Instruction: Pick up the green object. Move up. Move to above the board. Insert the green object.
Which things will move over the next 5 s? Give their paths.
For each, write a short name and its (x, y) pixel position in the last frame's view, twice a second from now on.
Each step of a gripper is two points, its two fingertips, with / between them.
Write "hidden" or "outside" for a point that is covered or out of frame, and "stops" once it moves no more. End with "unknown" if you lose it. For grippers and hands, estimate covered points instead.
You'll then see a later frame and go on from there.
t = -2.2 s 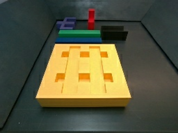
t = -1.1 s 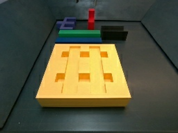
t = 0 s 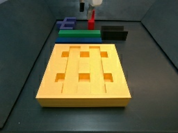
robot gripper: (82, 12)/(89, 20) (86, 20)/(86, 29) (81, 24)/(80, 33) (78, 27)/(77, 35) (79, 28)/(78, 35) (79, 31)/(79, 36) (80, 33)/(79, 36) (79, 32)/(79, 36) (79, 31)/(78, 34) outside outside

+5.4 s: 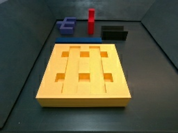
green bar: hidden hidden hidden hidden hidden (80, 0) (77, 12) (68, 36) (67, 54) (69, 61) (71, 62)
robot gripper: outside outside outside outside outside outside (70, 9)/(89, 10) (62, 33)/(78, 34) (61, 52)/(76, 53) (63, 58)/(78, 59) (65, 59)/(79, 59)

